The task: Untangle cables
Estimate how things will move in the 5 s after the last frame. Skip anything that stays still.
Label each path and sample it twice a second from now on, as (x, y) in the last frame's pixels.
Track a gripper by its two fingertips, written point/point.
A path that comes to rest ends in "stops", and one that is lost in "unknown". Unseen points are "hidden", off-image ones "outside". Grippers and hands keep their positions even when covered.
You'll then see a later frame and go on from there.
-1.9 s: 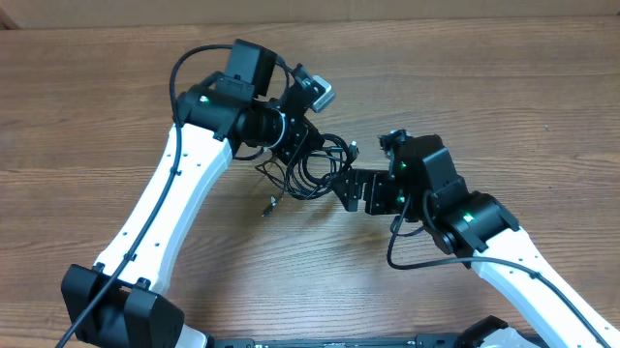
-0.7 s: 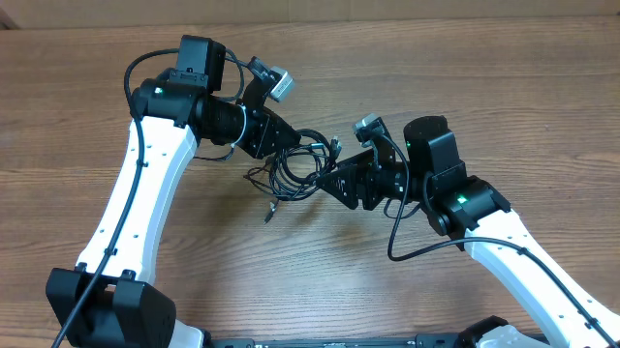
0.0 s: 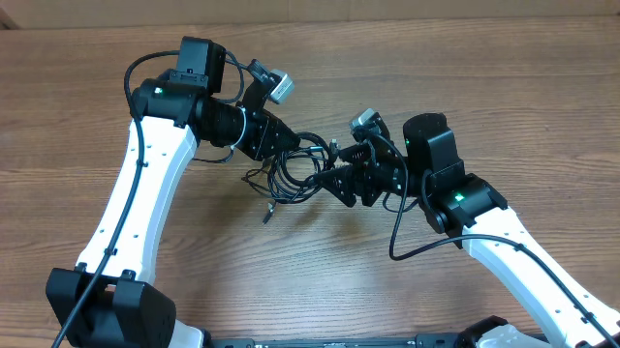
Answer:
black tangled cable bundle: (295, 169) (289, 169) (294, 175) (299, 179) (299, 180) (317, 170) (324, 159) (323, 157) (318, 158) (313, 149) (312, 144)
robot's left gripper: (297, 140)/(298, 141) (291, 140)/(291, 141) (306, 148)/(306, 148) (311, 151)/(311, 152) (311, 152)/(311, 152) (284, 135)/(322, 151) (275, 160)/(317, 149) (293, 156)/(320, 152) (290, 156)/(291, 156) (291, 146)/(292, 146) (291, 145)/(291, 145)
robot's right gripper: (318, 176)/(338, 154) (316, 171)/(336, 144) (304, 184)/(324, 158) (310, 184)/(329, 159) (313, 176)/(313, 176) (335, 159)/(335, 159) (340, 147)/(340, 147) (333, 152)/(334, 152) (362, 142)/(362, 142) (366, 158)/(380, 157) (333, 172)/(351, 165)

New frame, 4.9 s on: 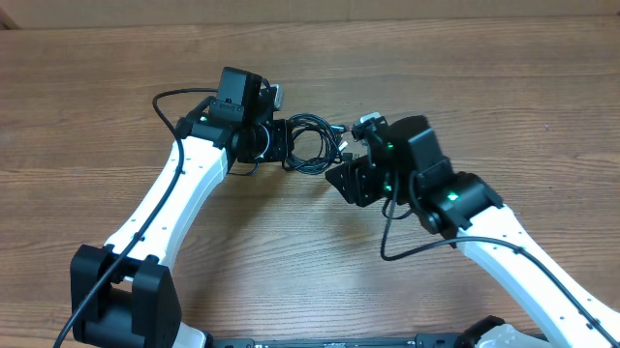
black tangled cable bundle: (312, 144) (310, 145) (309, 145) (305, 142) (311, 146) (315, 146) (326, 147) (321, 143) (327, 143) (329, 143) (329, 138)
robot's left gripper: (290, 145)/(291, 145) (290, 147)/(290, 147) (288, 148)/(288, 148) (284, 148)/(284, 147) (290, 150)/(290, 150) (296, 152)/(296, 152) (310, 151)/(310, 151) (301, 146)/(301, 146) (308, 144)/(308, 144) stops
robot's right gripper: (330, 174)/(351, 165) (326, 154)/(349, 152) (325, 152)/(368, 151) (334, 149)/(365, 147) (337, 151)/(358, 150) (341, 147)/(354, 146) (332, 150)/(349, 148) (334, 164)/(363, 161) (334, 161)/(360, 161) (342, 145)/(377, 167) (342, 144)/(365, 174)

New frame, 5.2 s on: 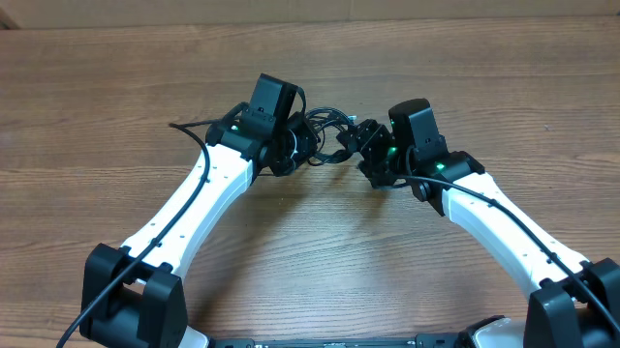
black tangled cable bundle: (328, 135) (342, 137) (334, 151) (327, 149) (314, 143) (301, 137) (303, 140) (304, 140) (300, 137) (295, 133) (293, 131)
robot's left gripper: (314, 146)/(314, 146) (318, 148)/(325, 144) (293, 136)/(318, 134) (313, 148)/(323, 151) (312, 151)/(312, 151) (280, 139)/(280, 138) (285, 136)/(285, 136) (290, 136)/(290, 135) (293, 130)/(293, 130) (303, 123)/(303, 122) (307, 123)/(307, 123)
robot's right gripper: (340, 138)/(358, 163) (352, 146)/(353, 146) (352, 150)/(352, 150) (350, 151)/(350, 151) (347, 151)/(352, 152) (334, 155)/(365, 159) (331, 151)/(363, 158) (340, 149)/(366, 166) (322, 156)/(344, 173) (314, 146)/(324, 160) (312, 133)/(320, 142)

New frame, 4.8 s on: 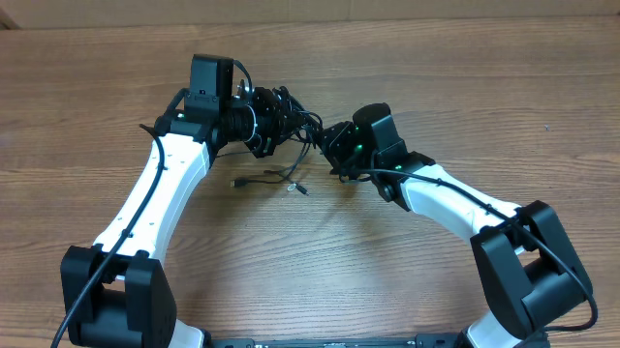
black tangled cable bundle: (295, 130) (290, 132) (275, 132) (313, 130) (339, 135) (349, 144) (349, 153) (342, 161) (338, 165) (327, 175) (323, 175)
robot's left gripper: (305, 122)/(305, 122) (302, 122)/(302, 121) (263, 113)/(263, 112) (302, 126)/(302, 126) (327, 141)/(327, 141) (331, 150)/(335, 155) (321, 126)/(343, 130) (324, 140)/(346, 141) (318, 136)/(339, 136) (321, 137)/(337, 137) (312, 133)/(331, 132)
robot's right gripper: (314, 136)/(322, 148) (317, 137)/(317, 137) (427, 153)/(427, 153) (383, 134)/(401, 135) (371, 142)/(374, 128) (360, 139)/(360, 139) (365, 145)/(365, 145) (349, 157)/(349, 157) (348, 159)/(348, 159) (335, 168)/(335, 168) (335, 169)/(336, 169)

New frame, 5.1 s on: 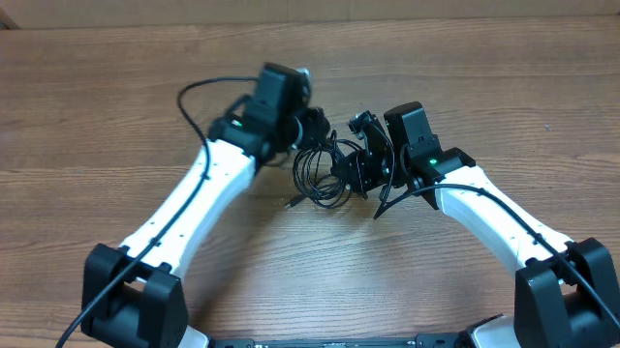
black tangled cable bundle: (323, 175) (324, 177) (325, 178) (327, 179) (328, 179) (341, 173) (315, 159) (329, 143) (316, 140) (303, 137) (297, 138)
robot's left gripper: (309, 126)/(326, 124) (319, 137)/(338, 135) (321, 152)/(341, 151) (325, 163)/(325, 163) (294, 146)/(294, 146) (207, 120)/(210, 119) (222, 138)/(250, 132) (272, 143)/(296, 145) (299, 145)/(322, 141) (300, 139)/(301, 139) (284, 130)/(285, 130)
robot's right gripper: (336, 169)/(336, 169) (338, 170)/(338, 170) (339, 172)/(340, 172) (340, 172)/(340, 172) (346, 174)/(346, 174) (359, 168)/(359, 168) (334, 150)/(334, 150) (347, 137)/(347, 137) (343, 139)/(343, 139) (337, 138)/(355, 141) (343, 144)/(358, 143)

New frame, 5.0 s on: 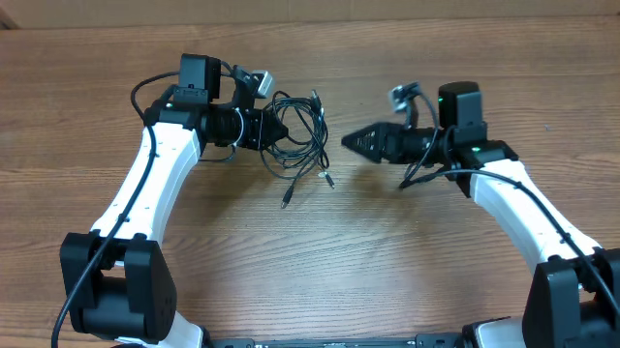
black tangled cable bundle: (297, 138) (295, 141) (312, 154) (310, 164) (296, 161) (295, 159) (302, 161) (305, 170) (331, 175) (323, 167) (312, 170)
robot's left gripper: (284, 130)/(285, 130) (287, 136)/(288, 136) (310, 145)/(311, 145) (308, 146)/(309, 147) (285, 151)/(286, 151) (293, 144)/(294, 144) (299, 145)/(300, 145) (308, 163)/(308, 163) (342, 194)/(342, 195) (317, 173)/(317, 173) (310, 171)/(310, 171)
robot's right gripper: (343, 144)/(358, 143) (319, 157)/(329, 146) (307, 156)/(321, 144) (301, 162)/(301, 162) (373, 100)/(373, 100) (366, 117)/(367, 114) (289, 169)/(296, 160) (313, 121)/(313, 121) (387, 75)/(387, 75) (429, 87)/(430, 88) (377, 101)/(394, 96)

